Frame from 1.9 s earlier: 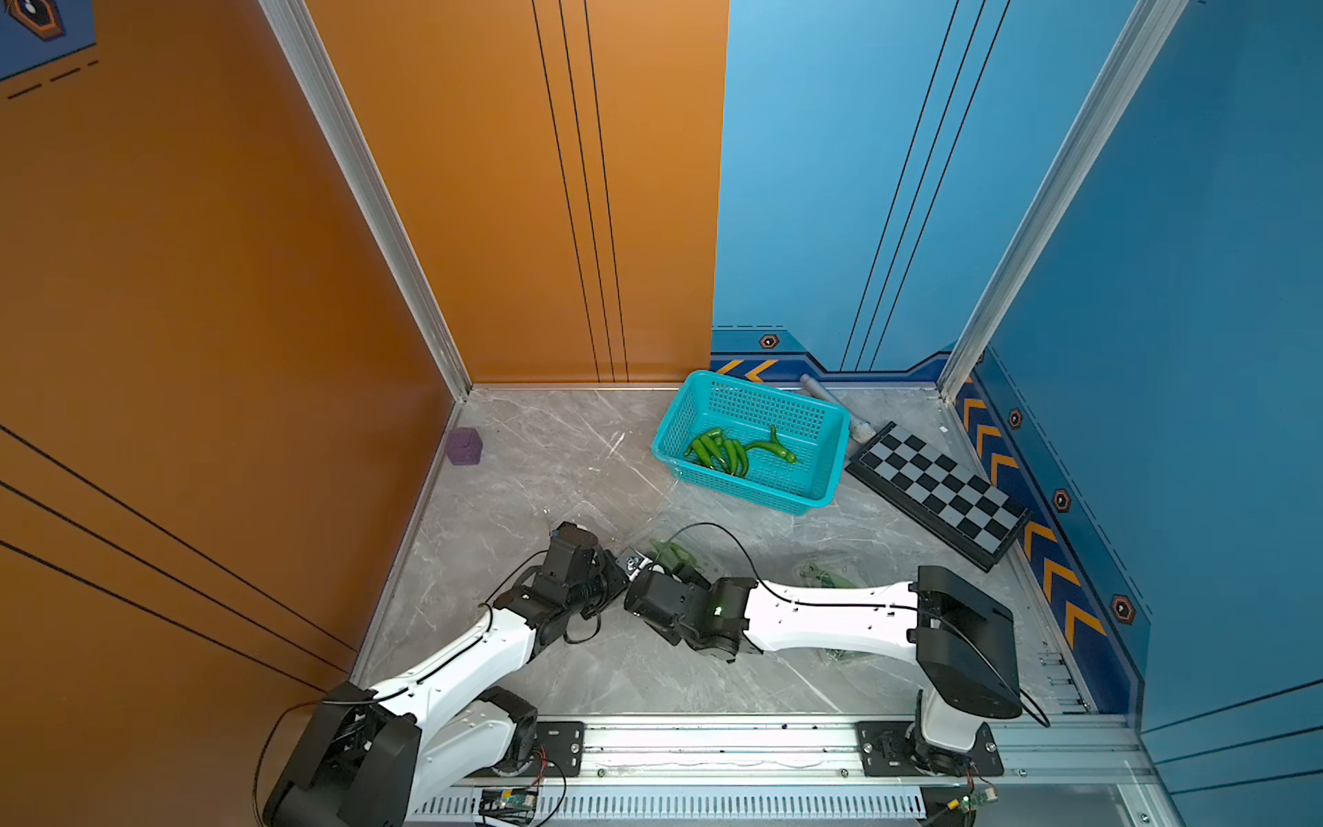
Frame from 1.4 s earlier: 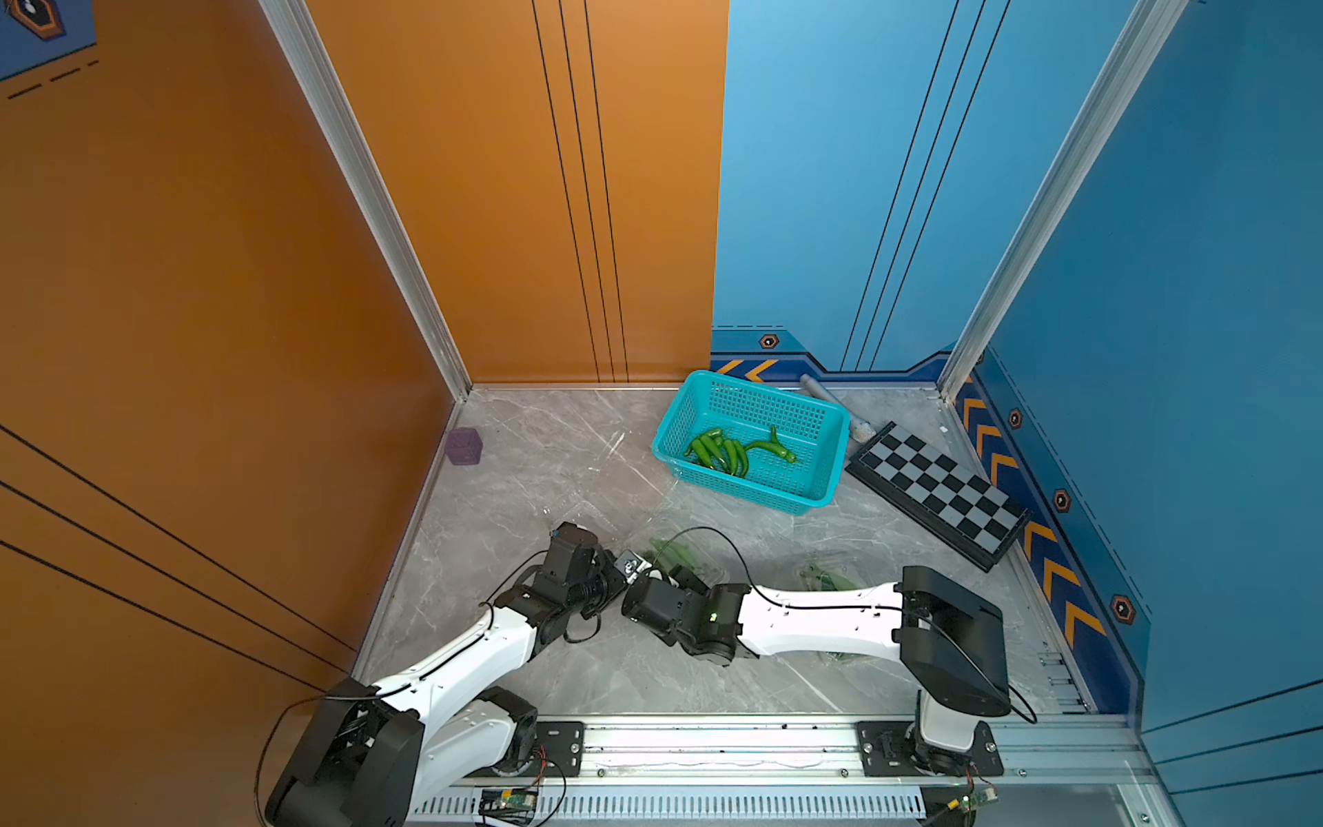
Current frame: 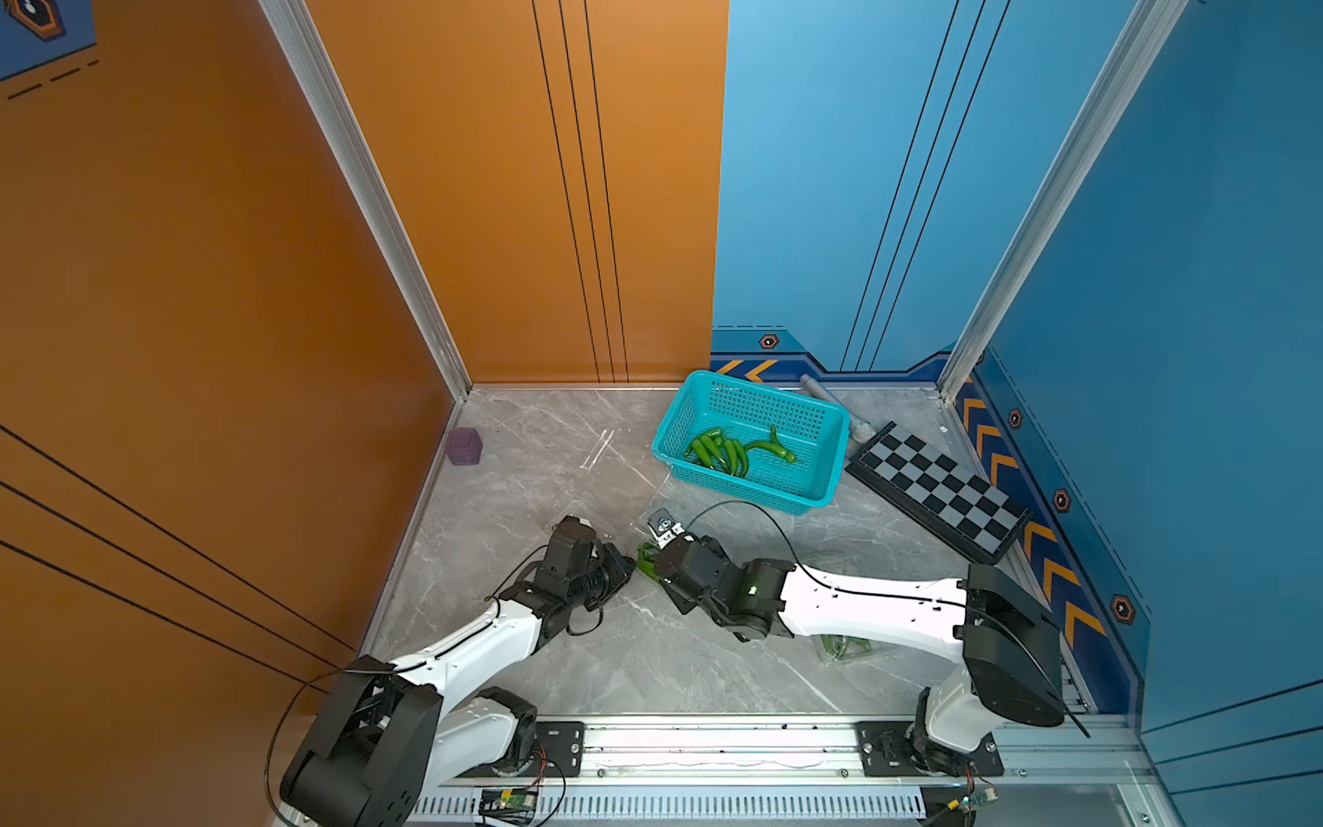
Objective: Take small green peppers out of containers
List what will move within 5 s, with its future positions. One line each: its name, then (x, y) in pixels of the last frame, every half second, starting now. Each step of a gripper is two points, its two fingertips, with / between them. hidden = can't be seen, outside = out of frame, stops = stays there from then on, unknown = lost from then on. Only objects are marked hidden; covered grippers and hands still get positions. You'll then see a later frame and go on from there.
small green pepper: hidden (664, 540) (660, 536) (648, 549) (642, 552) stops
small green pepper: hidden (668, 531) (663, 528) (650, 540) (645, 545) stops
small green pepper: hidden (664, 546) (660, 542) (648, 553) stops
small green pepper: hidden (672, 554) (668, 551) (656, 563) stops
small green pepper: (659, 558) (657, 556) (654, 554) (642, 567) (637, 571) stops
small green pepper: (655, 571) (655, 566) (650, 566) (639, 578) stops
robot's left gripper: (631, 566)/(634, 564) (629, 569)/(633, 565) (626, 574)/(630, 570) (608, 583)/(625, 568) (601, 587)/(623, 569) (593, 592)/(615, 572) stops
robot's right gripper: (677, 556)/(678, 555) (686, 534)/(706, 520) (686, 511)/(712, 496) (683, 518)/(709, 503) (681, 513)/(708, 497) (662, 542)/(683, 527) (638, 564)/(656, 556) (640, 574)/(658, 568) (636, 576)/(653, 571) (633, 574)/(644, 572) (630, 571)/(637, 570)

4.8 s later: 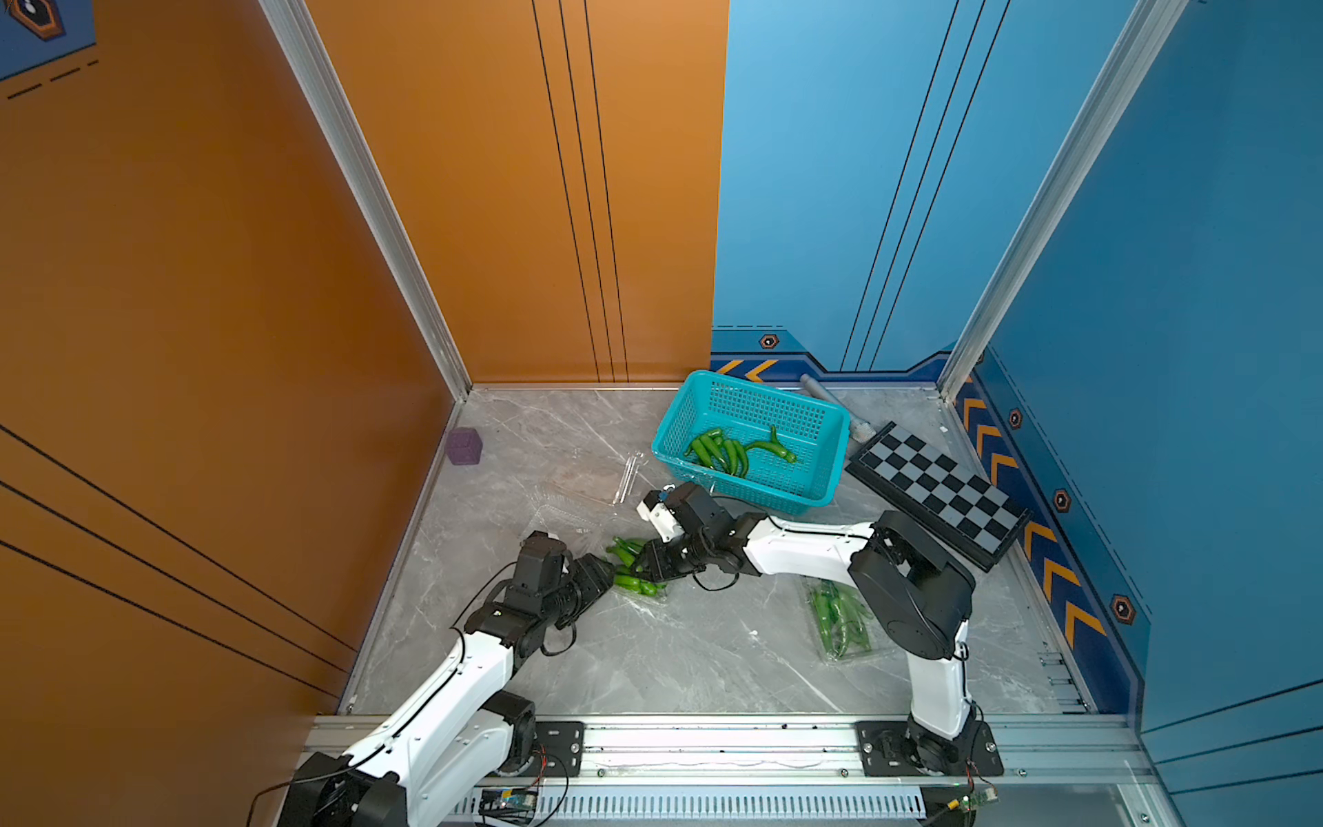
small green pepper: (635, 552) (633, 550) (634, 533) (689, 485) (746, 434) (760, 455) stops
robot's right gripper: (631, 572)/(640, 570) (632, 569)/(638, 568) (637, 548)/(642, 547) (692, 480)/(697, 480) (755, 433)/(760, 434) (746, 434)/(763, 439) (718, 435)/(739, 433) (654, 556)/(673, 542) (643, 568)/(661, 553) (644, 565)/(655, 556) (643, 553)/(651, 546)

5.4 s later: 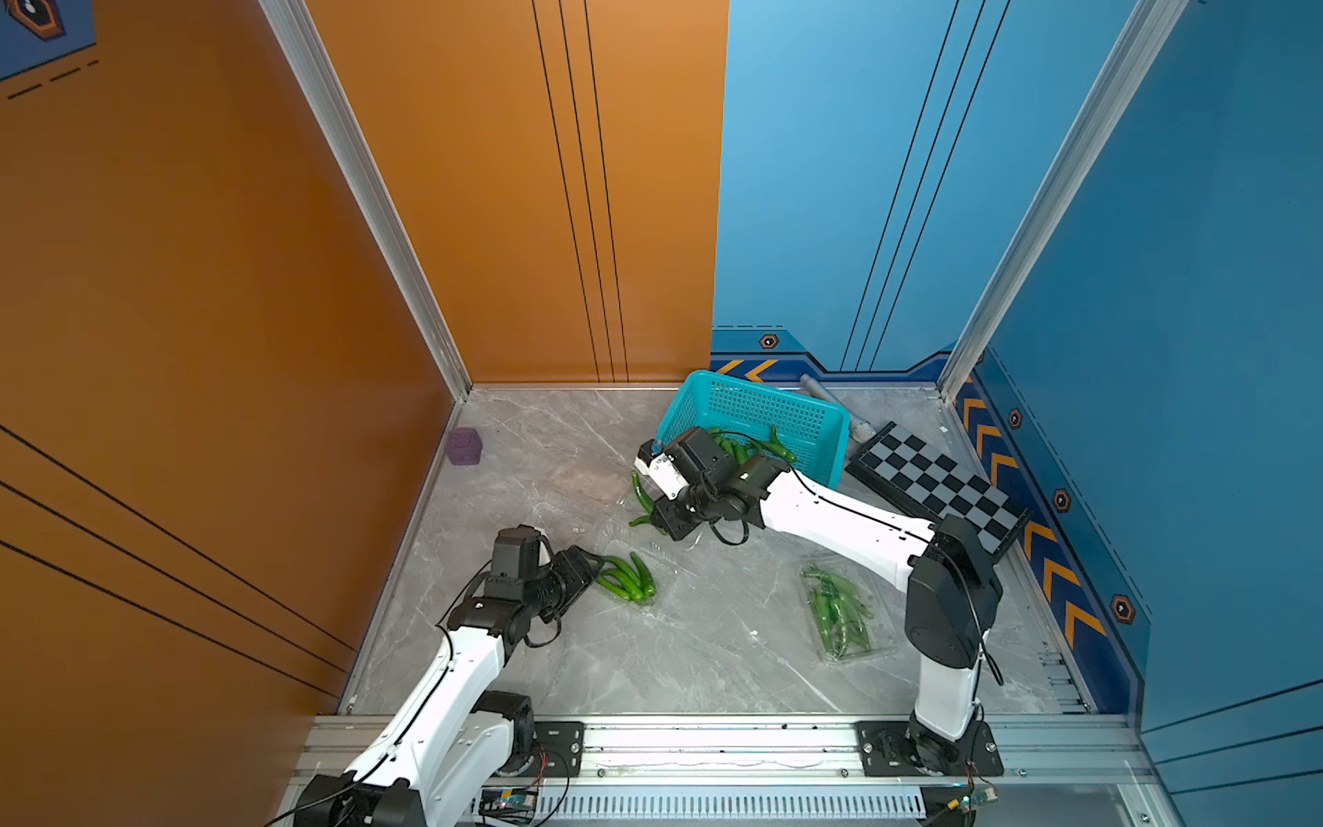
small green pepper: (643, 494) (715, 411) (735, 412) (728, 432) stops
small green pepper: (649, 517) (715, 448) (746, 426) (746, 437) stops
small green pepper: (643, 573) (643, 573) (643, 573) (643, 573) (643, 573) (643, 573) (642, 574) (640, 574) (640, 561) (657, 507) (728, 397)
robot's right gripper: (654, 519)/(662, 513) (737, 412)/(746, 410) (735, 426)/(748, 427) (732, 423)/(753, 422) (643, 534)/(659, 525) (623, 579)/(638, 568) (623, 588)/(637, 578) (624, 587)/(632, 581) (625, 567)/(632, 561) (649, 511)/(657, 507) (718, 398)/(727, 397)

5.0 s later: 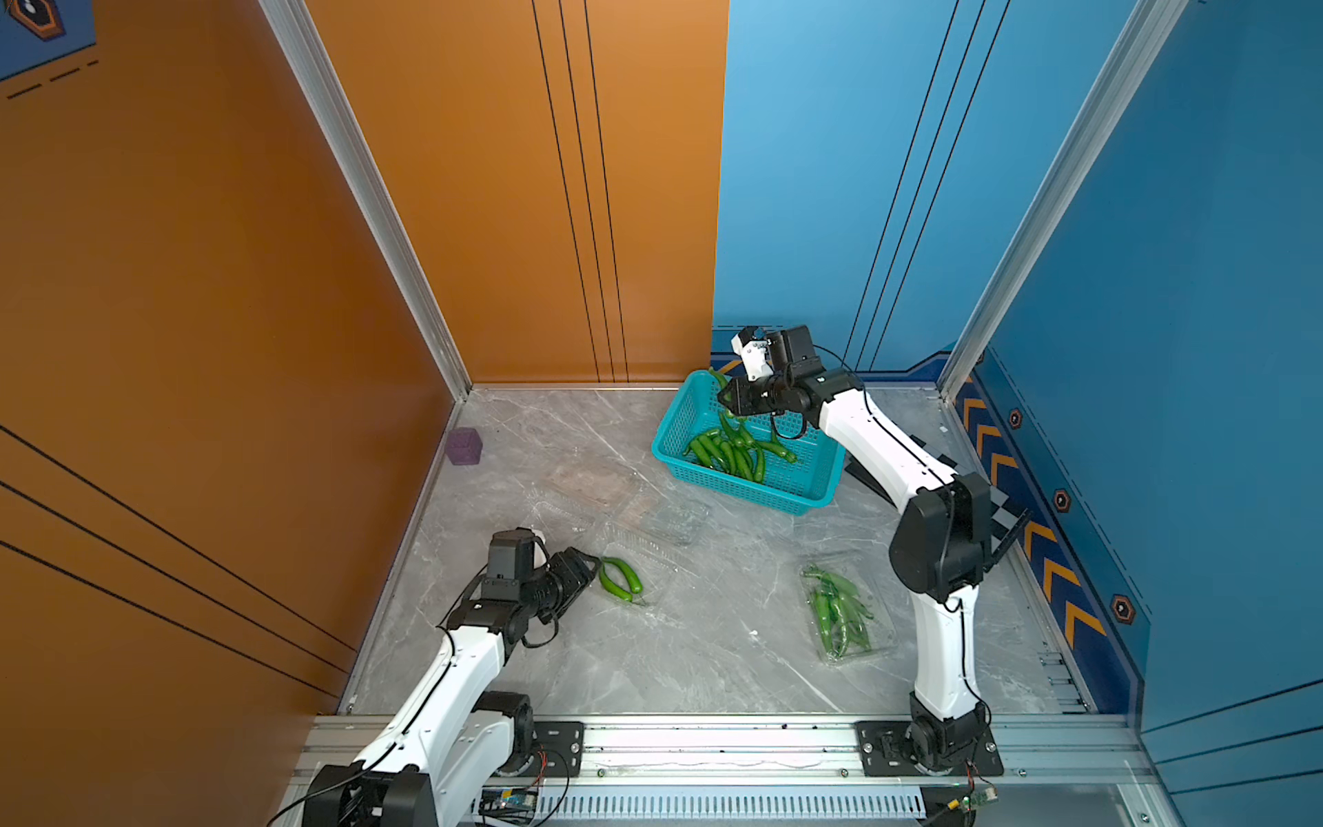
small green pepper: (728, 397) (745, 433) stops
small green pepper: (626, 573) (626, 573) (626, 573) (626, 573) (626, 573) (626, 573) (624, 575) (623, 570) (619, 523) (672, 459) (732, 412)
small green pepper: (616, 587) (616, 587) (616, 587) (616, 587) (616, 587) (616, 587) (616, 587) (618, 589) (623, 554) (671, 485) (721, 427)
robot's left gripper: (580, 585)/(600, 562) (581, 587)/(601, 565) (581, 586)/(601, 563) (580, 584)/(600, 561) (578, 586)/(599, 563) (579, 582)/(599, 560) (579, 583)/(599, 560) (581, 581)/(600, 559) (581, 589)/(602, 567) (588, 599)/(609, 577) (617, 594)/(642, 575)
robot's right gripper: (718, 398)/(727, 397) (717, 425)/(737, 424) (694, 447)/(714, 438) (651, 540)/(666, 526) (632, 570)/(647, 555) (625, 575)/(639, 562) (622, 581)/(634, 569) (625, 580)/(631, 574) (625, 540)/(632, 534) (687, 431)/(695, 427) (732, 405)/(739, 403)

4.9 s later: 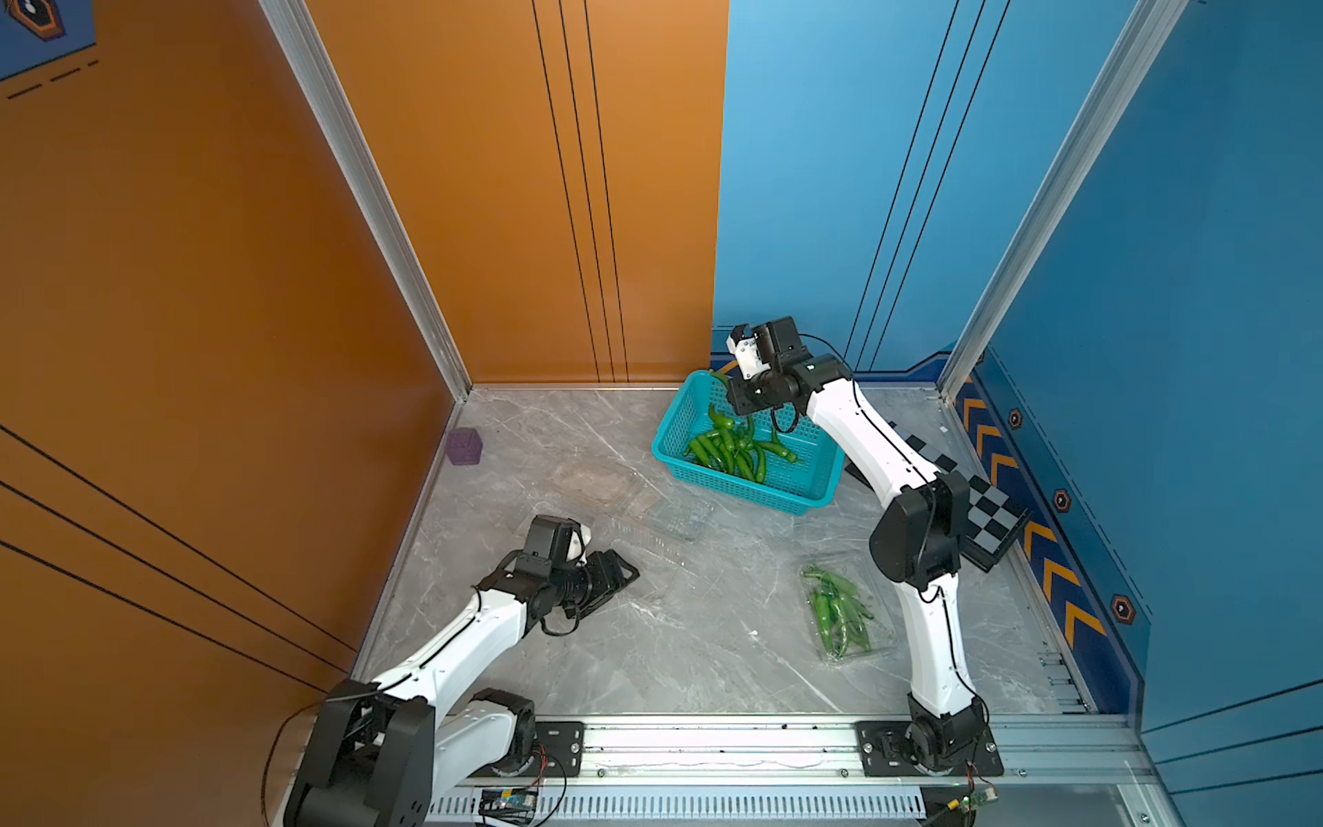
clear plastic clamshell container: (659, 544) (666, 529) (666, 517) stops
clear plastic clamshell container: (841, 610) (841, 610) (841, 610) (841, 610) (841, 610) (841, 610) (841, 610) (823, 605) (811, 600) stops
robot's left gripper: (613, 593)/(638, 574) (625, 578)/(649, 560) (630, 555)/(653, 538) (616, 577)/(644, 558) (604, 600)/(636, 580) (673, 585)/(711, 579) (744, 579)/(778, 577) (748, 578)/(781, 575) (728, 589)/(758, 582) (731, 582)/(759, 575) (733, 575)/(758, 568)
robot's right gripper: (730, 397)/(738, 395) (736, 419)/(747, 417) (742, 425)/(763, 422) (774, 464)/(801, 464) (803, 491)/(833, 497) (847, 547)/(881, 563) (855, 577)/(891, 599) (837, 581)/(871, 601) (820, 574)/(853, 592) (811, 570)/(844, 586) (808, 565)/(841, 581)

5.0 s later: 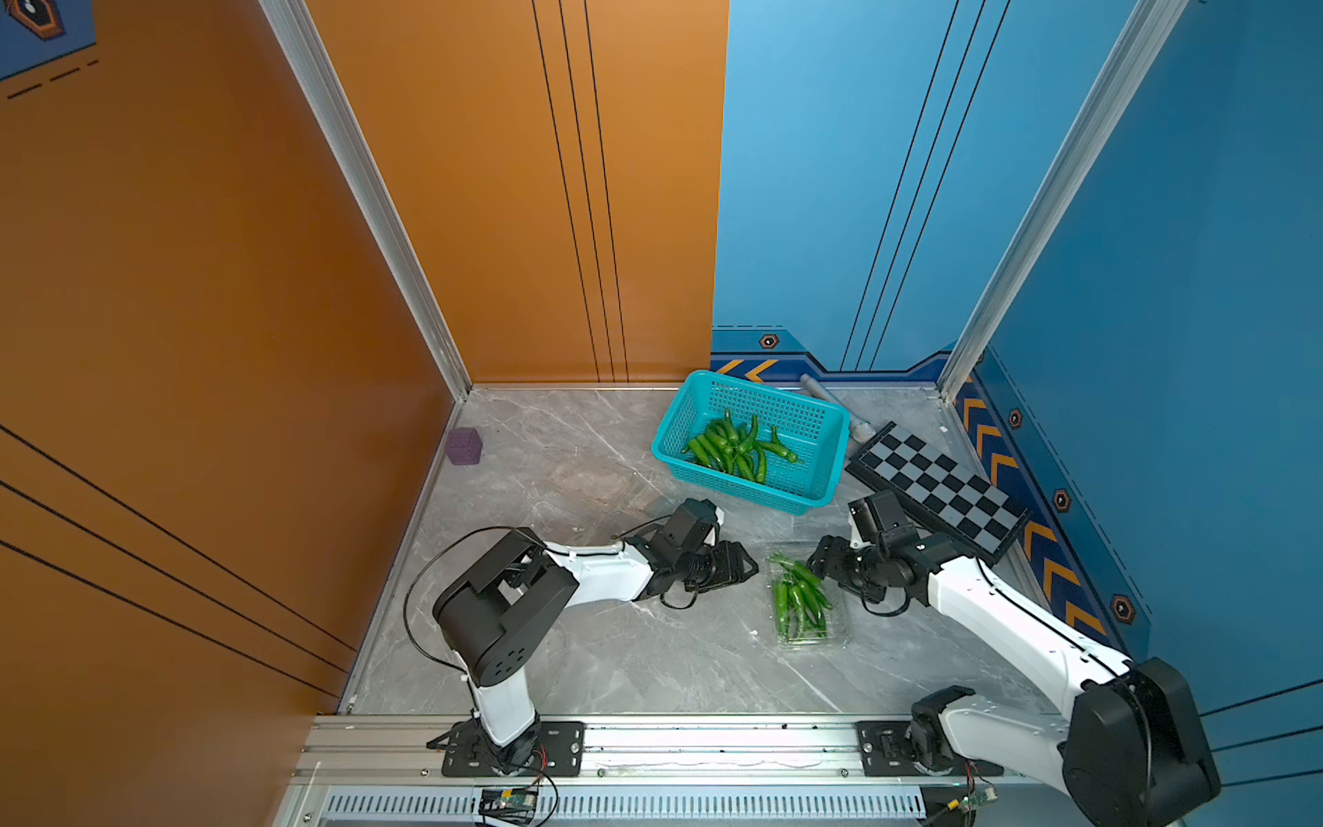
clear plastic clamshell container: (802, 595) (801, 594) (799, 592) (796, 591) (795, 591) (795, 591) (794, 591) (790, 589) (786, 586) stops
robot's right gripper: (808, 565)/(841, 581) (807, 565)/(840, 580) (806, 563)/(838, 579) (804, 563)/(836, 578) (803, 562)/(835, 578) (801, 561)/(833, 577) (800, 561)/(832, 577) (798, 562)/(829, 578) (792, 560)/(824, 574) (784, 554)/(816, 567) (794, 527)/(828, 537)

